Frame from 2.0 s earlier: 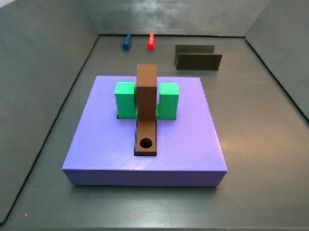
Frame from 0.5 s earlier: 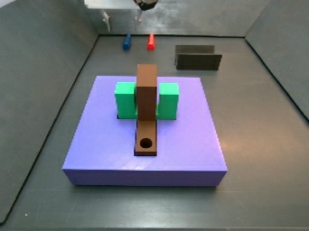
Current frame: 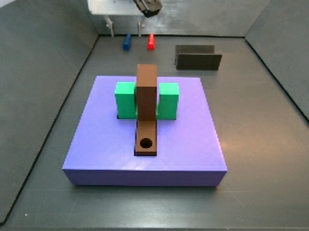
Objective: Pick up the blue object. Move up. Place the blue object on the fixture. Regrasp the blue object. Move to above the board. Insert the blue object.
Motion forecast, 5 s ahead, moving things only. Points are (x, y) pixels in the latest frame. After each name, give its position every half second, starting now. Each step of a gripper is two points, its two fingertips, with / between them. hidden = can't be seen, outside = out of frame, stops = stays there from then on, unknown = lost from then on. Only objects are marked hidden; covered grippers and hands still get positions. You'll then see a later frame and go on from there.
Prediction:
blue peg: (127, 42) (127, 42) (127, 42) (126, 42) (122, 42) (123, 43) (123, 43) (122, 37) (123, 30) (134, 21) (146, 11)
gripper: (138, 35)/(114, 35) (136, 42)/(112, 42) (135, 45)/(111, 44) (130, 46)/(115, 45) (126, 45)/(115, 45) (127, 46)/(117, 45) (127, 47)/(116, 47) (126, 33)/(114, 32) (128, 33)/(117, 33) (140, 23)/(128, 22) (152, 12)/(138, 11)

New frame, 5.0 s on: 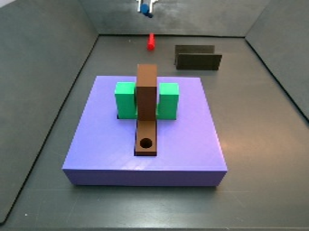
blue peg: (146, 11) (156, 12) (157, 11) (170, 13) (183, 16) (192, 23) (198, 37) (202, 46) (202, 49) stops
gripper: (152, 12)/(138, 11) (162, 12)/(148, 11) (163, 10)/(149, 10) (177, 10)/(161, 11) (192, 13)/(176, 13) (199, 20)/(184, 20) (206, 40)/(192, 40) (211, 46)/(197, 46) (210, 50)/(196, 50) (218, 50)/(187, 50) (220, 46)/(190, 46)

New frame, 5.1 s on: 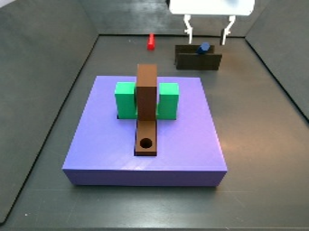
gripper: (221, 44)/(191, 44) (225, 36)/(195, 36) (226, 33)/(196, 34) (225, 35)/(194, 36) (221, 37)/(190, 40) (218, 45)/(188, 48) (216, 49)/(186, 53) (207, 51)/(193, 52) (204, 51)/(190, 53) (202, 49)/(188, 51) (211, 15)/(196, 17)

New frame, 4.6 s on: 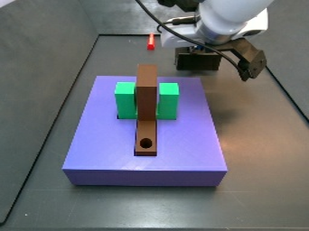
blue peg: (199, 48) hidden hidden hidden hidden hidden (146, 0) (149, 15) (153, 49) (150, 79) (149, 103)
gripper: (203, 48)/(190, 50) (213, 1)/(197, 3) outside outside outside outside outside outside (172, 30)/(133, 28) (168, 67)/(134, 64) (160, 105)/(129, 103)

